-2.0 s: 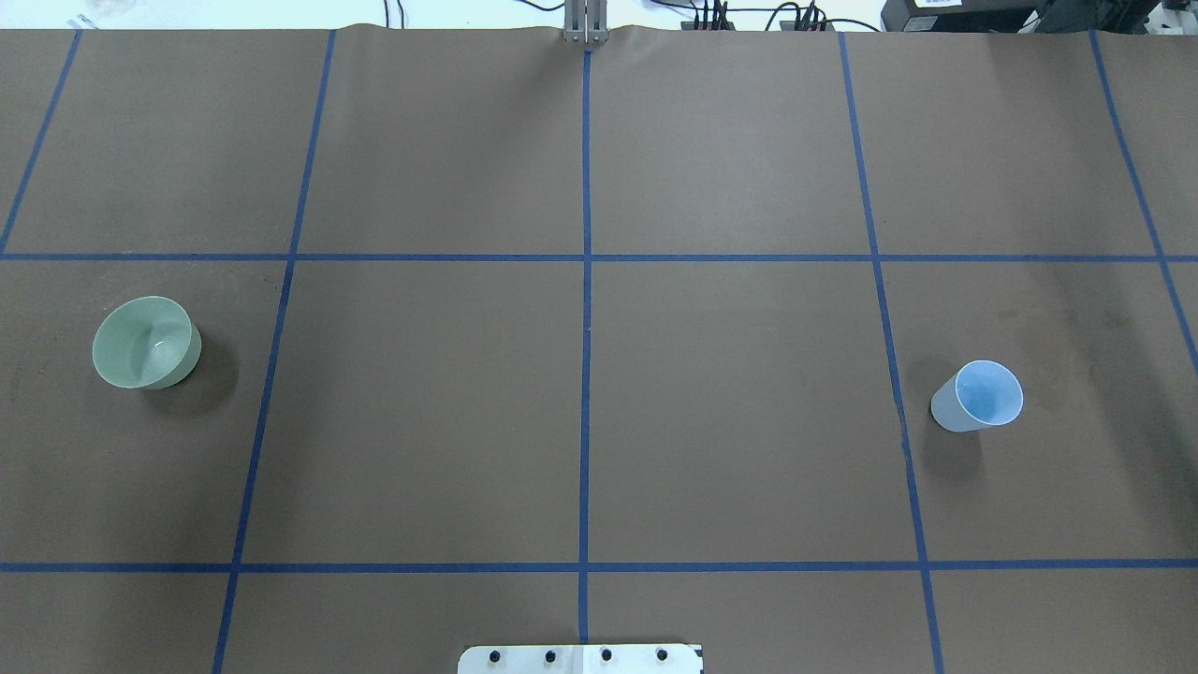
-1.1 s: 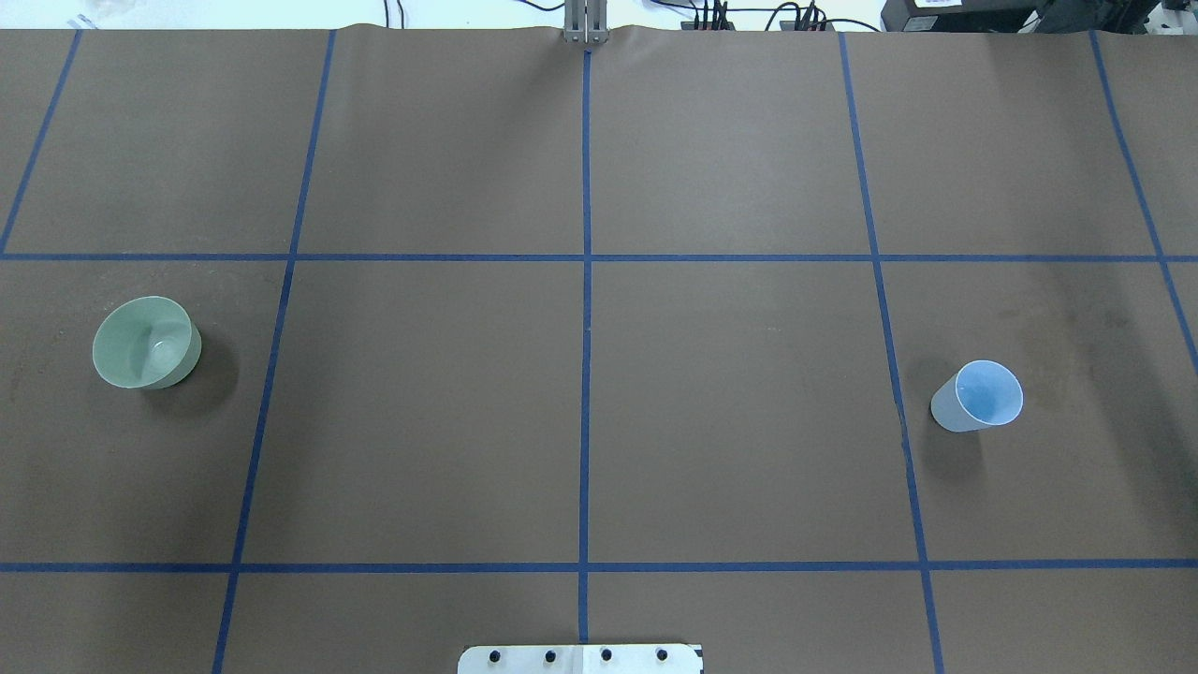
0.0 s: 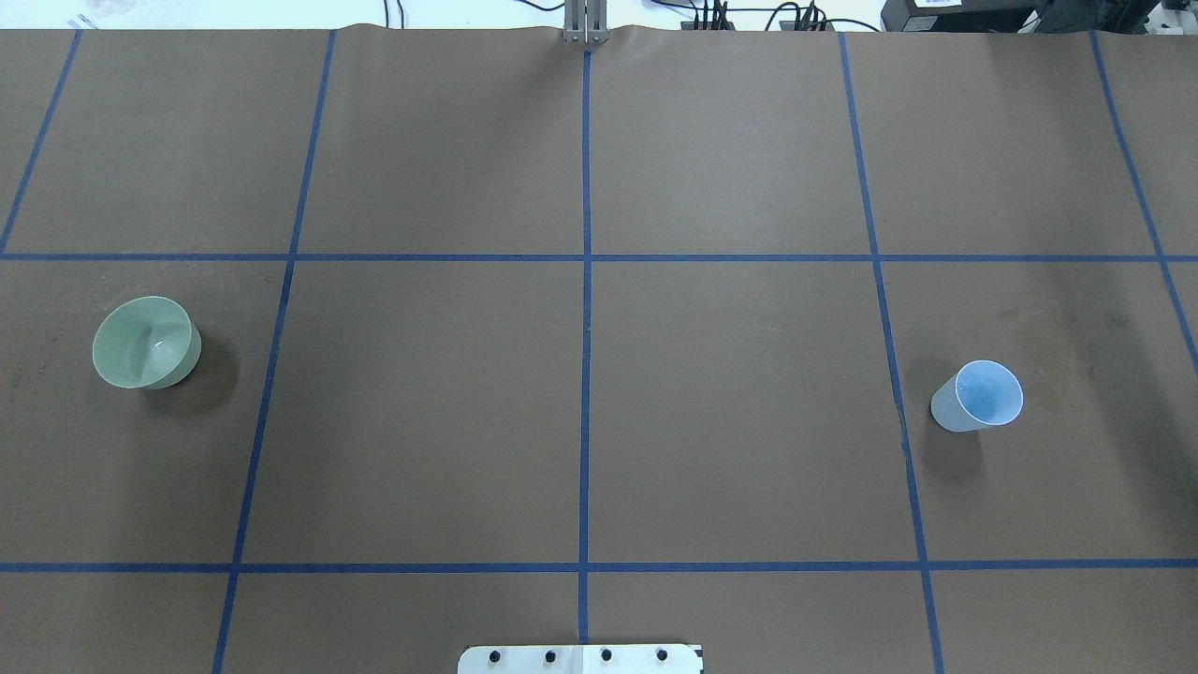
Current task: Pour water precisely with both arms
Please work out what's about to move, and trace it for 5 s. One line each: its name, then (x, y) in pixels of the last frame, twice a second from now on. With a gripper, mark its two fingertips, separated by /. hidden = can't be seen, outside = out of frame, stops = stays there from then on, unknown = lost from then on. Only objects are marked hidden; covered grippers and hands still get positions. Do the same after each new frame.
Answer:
pale green bowl: (146, 343) (146, 343) (146, 343) (147, 344) (151, 347) (155, 351) (153, 352) (170, 294) (325, 242) (525, 294) (556, 296)
robot's left gripper: outside outside/(31, 249) (26, 310)/(98, 304) (54, 340)/(123, 336) (66, 357)/(134, 355) (92, 359)/(127, 358) (115, 359)/(118, 358) (117, 305)/(119, 304) (284, 268)/(287, 267) (497, 320)/(499, 319) (543, 311)/(545, 309)

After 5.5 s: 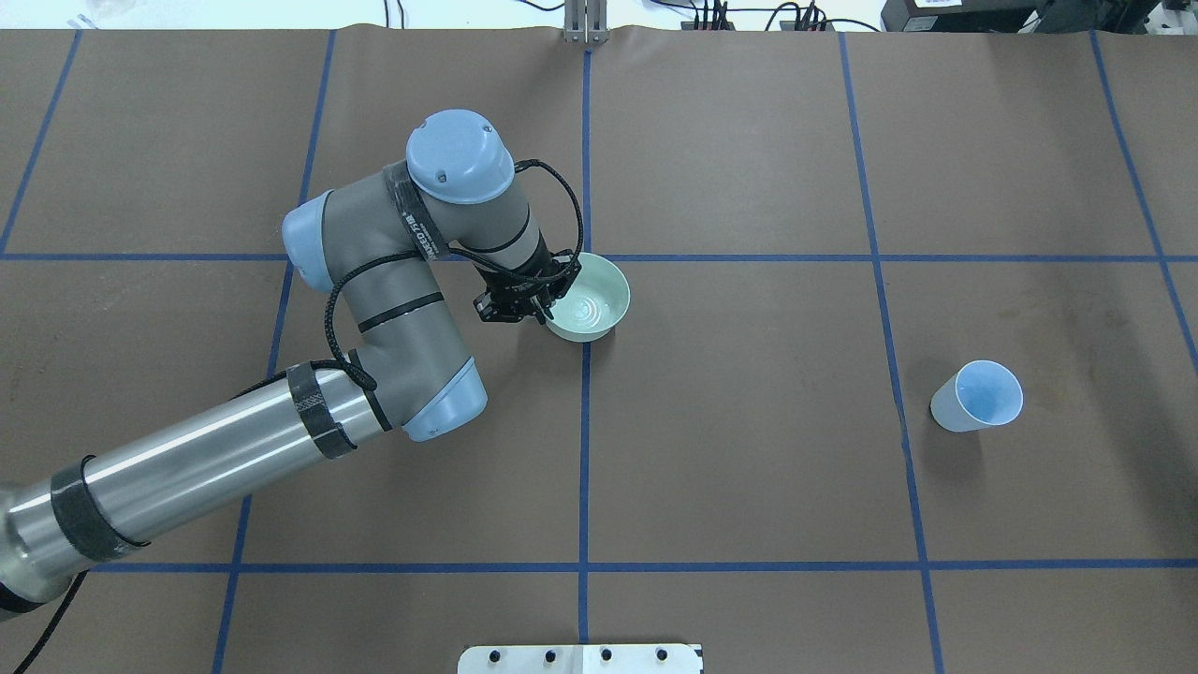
robot's left gripper: (542, 317)/(546, 315) (526, 310)/(568, 288) (500, 265)/(564, 227) (473, 263)/(539, 224) (455, 268)/(521, 228) (439, 266)/(504, 226) (425, 262)/(490, 223) (415, 263)/(481, 225) stops
robot's right gripper: outside outside outside outside (1097, 274)/(1196, 272) (1021, 328)/(1119, 342) (968, 405)/(1065, 415) (947, 449)/(1039, 459) (933, 461)/(1014, 472) (940, 460)/(1015, 469) (951, 454)/(1028, 457)

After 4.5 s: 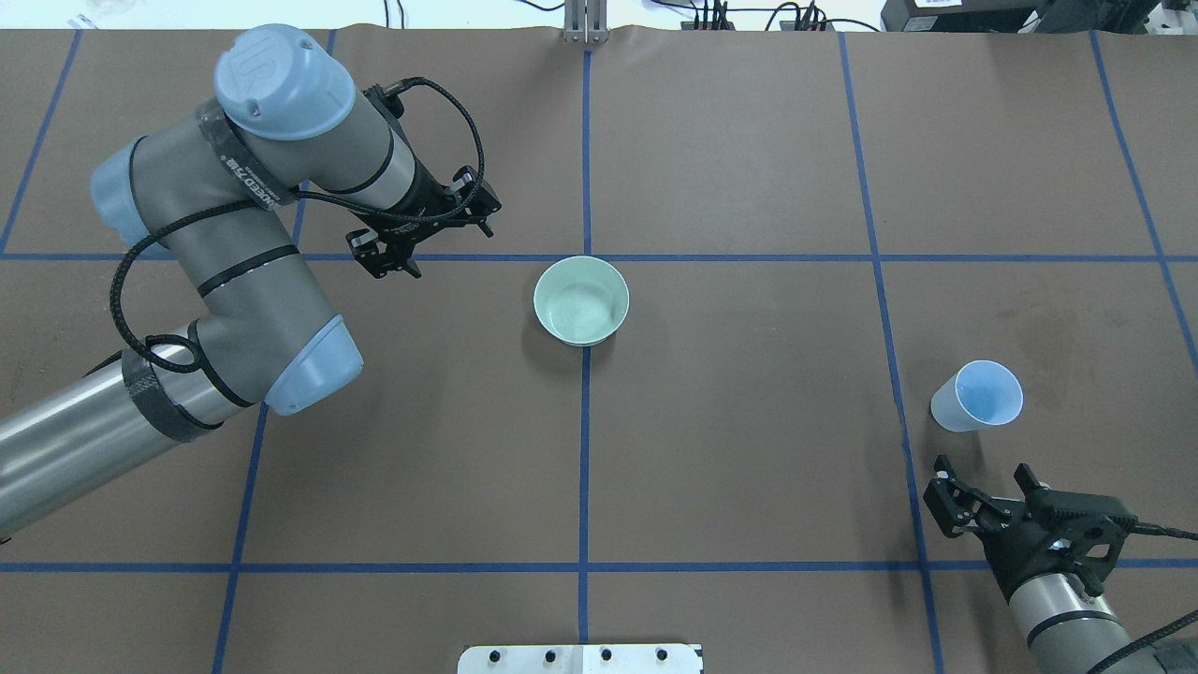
light blue cup: (977, 397) (977, 397) (977, 397) (977, 397) (977, 397) (980, 394) (985, 378) (976, 336) (950, 258) (875, 195) (783, 196)
robot's left gripper: (420, 269)/(485, 232) (419, 270)/(485, 233) (418, 270)/(483, 234) (417, 271)/(482, 234) (416, 271)/(481, 235) (416, 271)/(481, 235) (415, 272)/(480, 235) (416, 271)/(481, 235) (412, 266)/(479, 234) (363, 250)/(434, 229) (279, 221)/(352, 209)
robot's right gripper: (940, 460)/(1015, 469) (951, 454)/(1028, 457) (957, 440)/(1034, 443) (949, 424)/(1026, 429) (930, 408)/(1005, 411) (936, 396)/(1009, 397) (944, 380)/(1011, 382) (941, 334)/(996, 335) (934, 268)/(990, 261) (821, 210)/(871, 193) (743, 211)/(789, 185)

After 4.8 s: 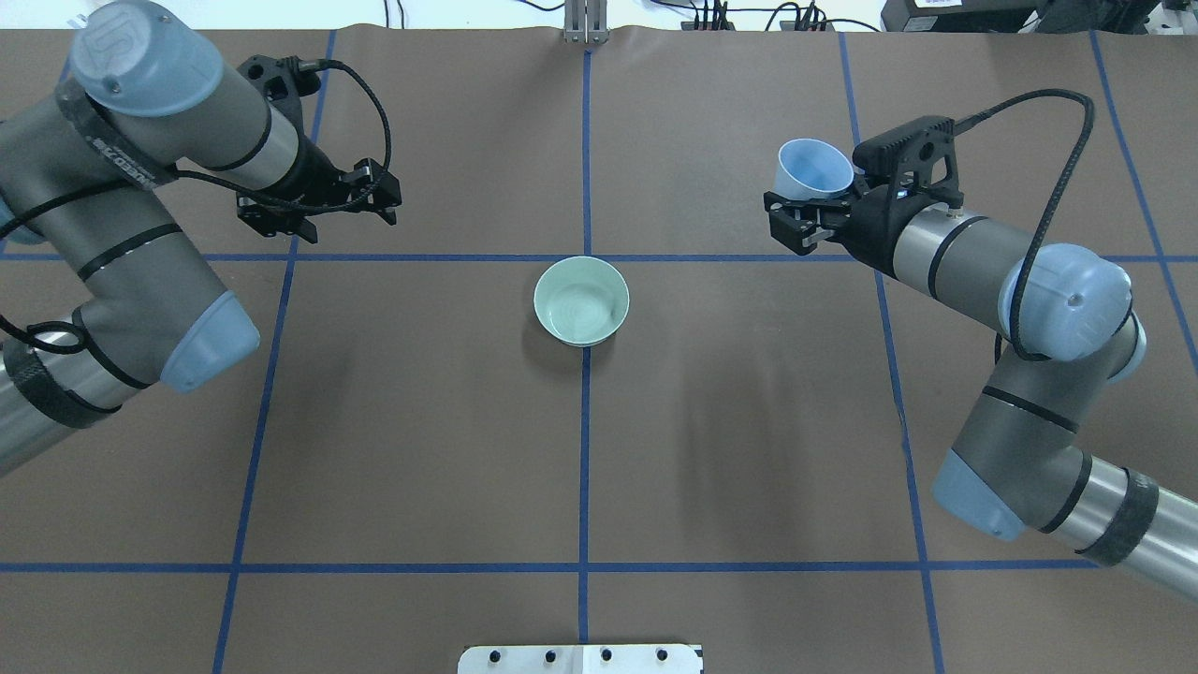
light blue cup: (812, 178) (747, 217) (706, 255) (668, 292) (635, 325) (629, 338) (623, 352) hidden hidden hidden hidden
robot's left gripper: (316, 234)/(388, 218) (236, 206)/(309, 196) (158, 183)/(231, 183) (123, 171)/(196, 174) (118, 171)/(191, 174) (113, 168)/(186, 171) (109, 167)/(183, 169) stops
robot's right gripper: (765, 202)/(813, 180) (713, 243)/(756, 213) (643, 298)/(683, 265) (622, 334)/(661, 299) (616, 351)/(655, 314) (601, 362)/(641, 327) (599, 369)/(639, 334) (585, 360)/(626, 324) (587, 355)/(628, 320) (595, 355)/(636, 319) (587, 348)/(628, 311)

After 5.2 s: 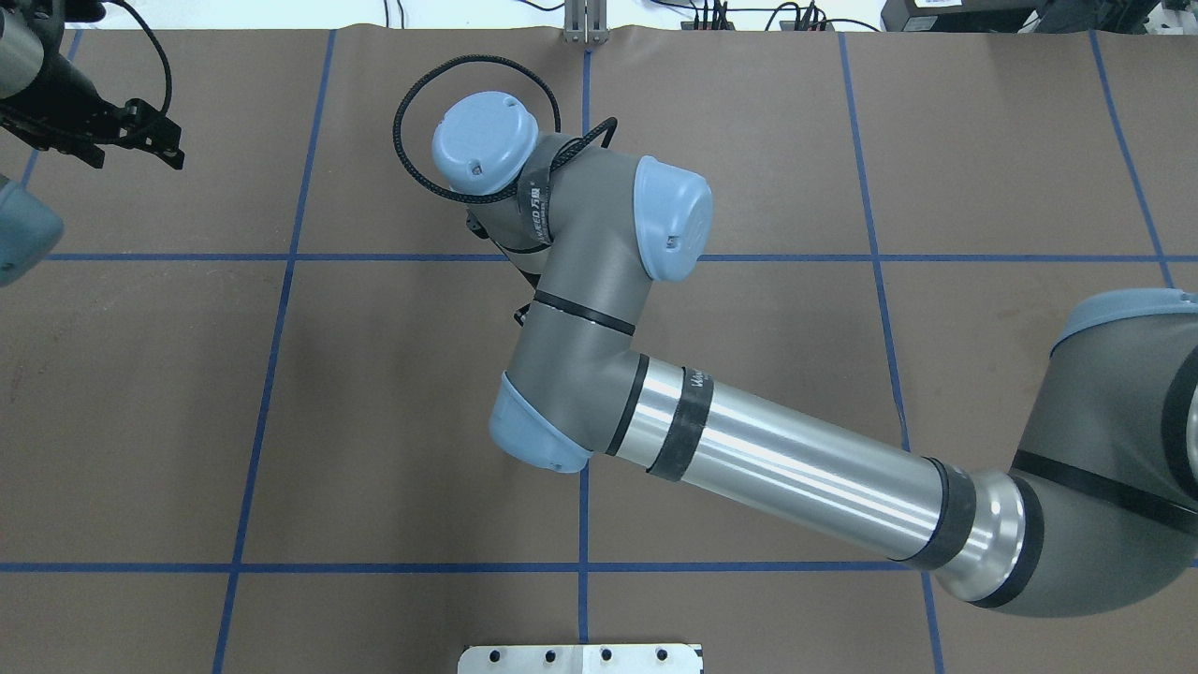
light blue cup: hidden (620, 300) (665, 251) (775, 219) (938, 240) (1101, 260) (1140, 287) (1152, 316) (1152, 328) (1151, 339) (1148, 343)
robot's right gripper: (579, 341)/(620, 303) (589, 320)/(631, 286) (622, 261)/(673, 234) (733, 220)/(794, 216) (947, 231)/(1012, 242) (1074, 255)/(1138, 274) (1127, 282)/(1186, 302) (1116, 307)/(1174, 325) (1108, 320)/(1165, 337) (1112, 328)/(1169, 345) (1107, 328)/(1183, 349)

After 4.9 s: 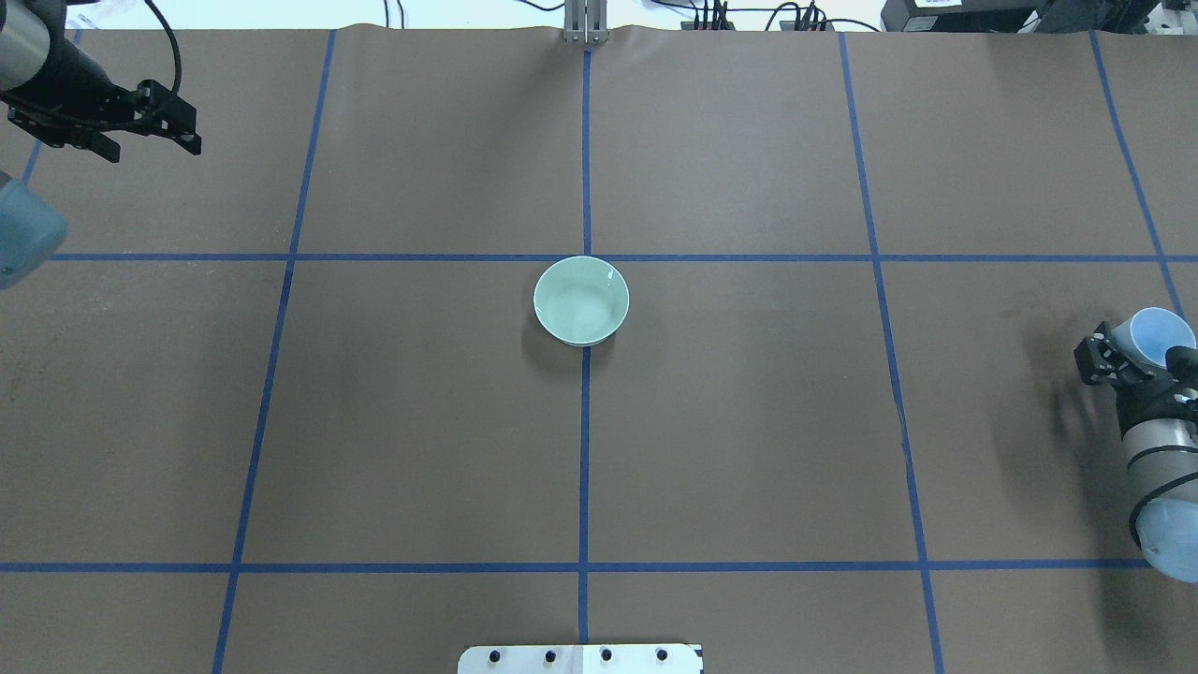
robot's left gripper: (120, 155)/(195, 149) (120, 155)/(196, 149) (118, 156)/(194, 150) (118, 158)/(194, 152) (181, 169)/(255, 159) (337, 200)/(408, 176) (464, 254)/(534, 231) (496, 299)/(563, 280) (507, 311)/(568, 295) (543, 303)/(560, 298) (551, 291)/(553, 291)
robot's right gripper: (1107, 328)/(1178, 347) (1117, 333)/(1194, 352) (1111, 338)/(1189, 356) (1132, 334)/outside (1136, 295)/outside (1172, 211)/outside outside outside stops

